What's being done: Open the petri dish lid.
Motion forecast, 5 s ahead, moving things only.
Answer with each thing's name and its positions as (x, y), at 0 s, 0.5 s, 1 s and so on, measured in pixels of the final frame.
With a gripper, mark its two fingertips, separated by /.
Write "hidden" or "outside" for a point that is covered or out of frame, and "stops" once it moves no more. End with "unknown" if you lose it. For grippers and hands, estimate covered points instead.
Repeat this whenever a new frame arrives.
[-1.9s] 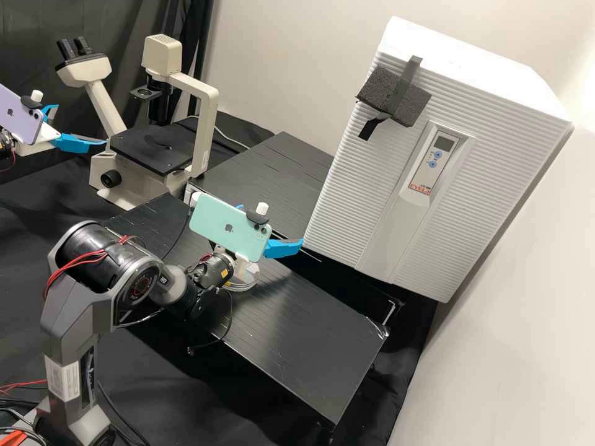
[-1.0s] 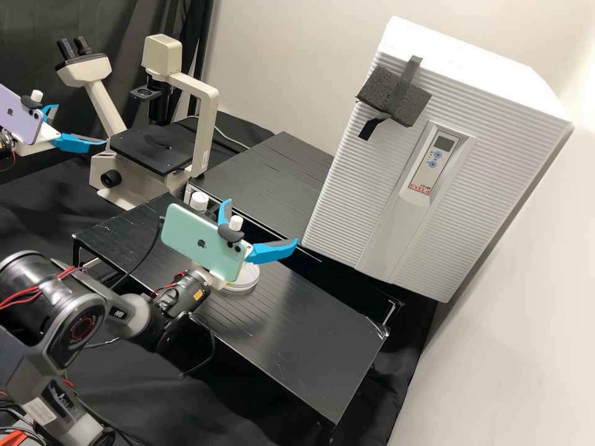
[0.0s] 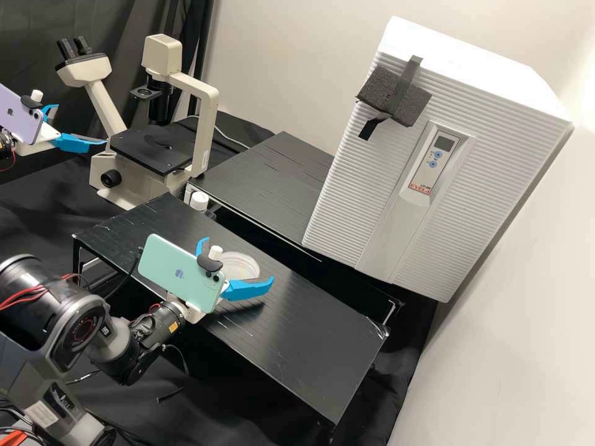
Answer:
robot's right gripper: (266, 282)/(205, 243) (260, 275)/(215, 247) (259, 275)/(214, 246) (260, 274)/(214, 246) (266, 277)/(205, 241) (262, 269)/(199, 234) (263, 271)/(202, 237) (263, 274)/(202, 240) (260, 270)/(216, 245) stops

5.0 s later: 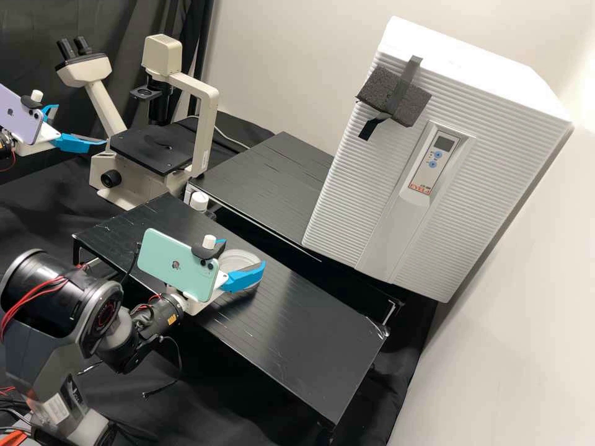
robot's right gripper: (261, 268)/(216, 243) (267, 275)/(206, 240) (268, 267)/(207, 230) (263, 259)/(200, 223) (267, 267)/(205, 232) (264, 266)/(199, 229) (263, 280)/(200, 244) (273, 290)/(213, 251) (270, 283)/(223, 253) stops

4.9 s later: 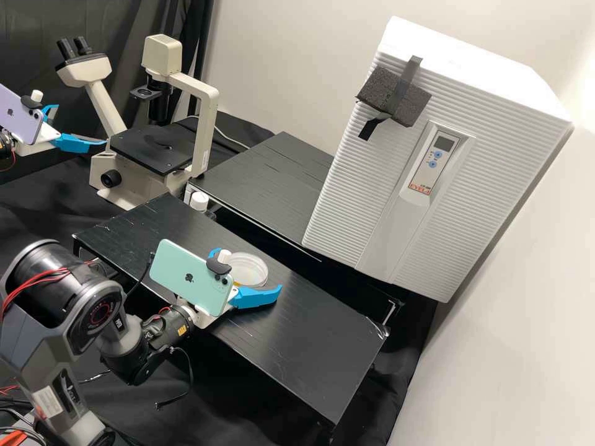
robot's right gripper: (270, 284)/(225, 256) (269, 283)/(225, 255) (269, 283)/(225, 255) (275, 282)/(231, 251) (275, 278)/(230, 247) (259, 278)/(213, 250) (266, 287)/(204, 249) (270, 284)/(208, 245) (270, 285)/(209, 246) (269, 288)/(210, 250) (265, 282)/(220, 253)

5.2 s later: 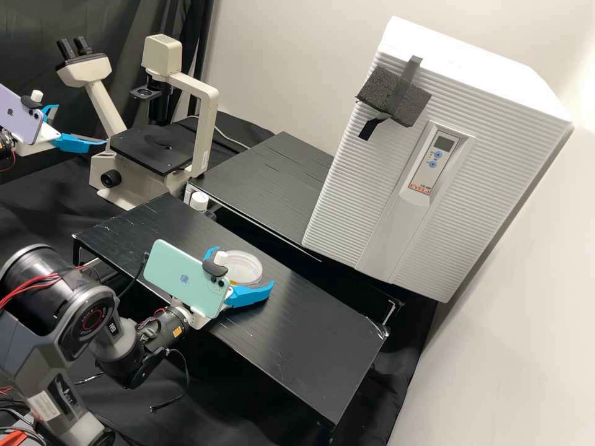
clear petri dish lid: (239, 268) (244, 269) (245, 269) (248, 267) (256, 269) (242, 268) (243, 269) (242, 268) (242, 268) (244, 270) (247, 272)
clear petri dish base: (239, 270) (244, 273) (244, 273) (247, 271) (254, 272) (242, 271) (242, 271) (242, 271) (242, 271) (244, 273) (246, 275)
robot's right gripper: (265, 282)/(220, 253) (265, 282)/(220, 253) (265, 283)/(220, 253) (269, 281)/(224, 250) (273, 284)/(229, 251) (263, 282)/(218, 252) (268, 288)/(207, 249) (267, 284)/(206, 246) (265, 280)/(220, 251) stops

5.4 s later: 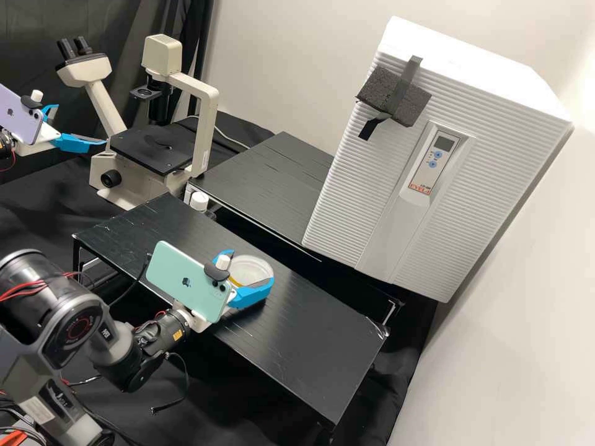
clear petri dish lid: (249, 273) (258, 278) (267, 282) (275, 287) (280, 290) (278, 288) (277, 287) (279, 289) (290, 297) (298, 303) (293, 304)
robot's right gripper: (269, 286)/(225, 255) (276, 289)/(233, 254) (283, 302)/(242, 264) (291, 309)/(251, 269) (293, 311)/(255, 271) (291, 309)/(253, 269) (290, 308)/(251, 268) (291, 308)/(252, 268) (304, 330)/(271, 284) (311, 331)/(277, 286) (308, 328)/(273, 282)

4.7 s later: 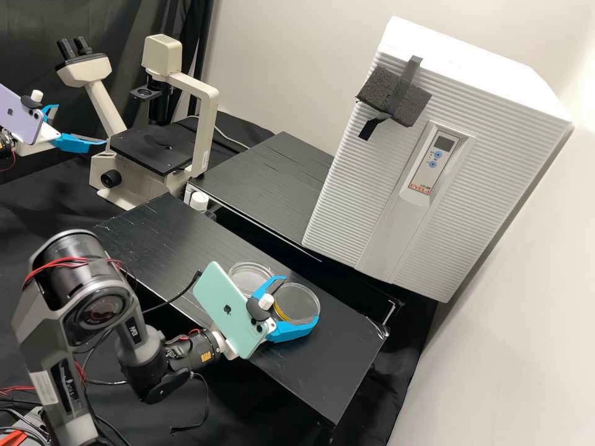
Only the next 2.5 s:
clear petri dish lid: (297, 304) (291, 304) (276, 292) (275, 292) (284, 302) (287, 303)
clear petri dish base: (251, 282) (251, 282) (239, 274) stops
robot's right gripper: (309, 329)/(275, 283) (303, 325)/(268, 279) (290, 311)/(252, 269) (287, 305)/(247, 263) (299, 324)/(264, 280) (303, 332)/(254, 273)

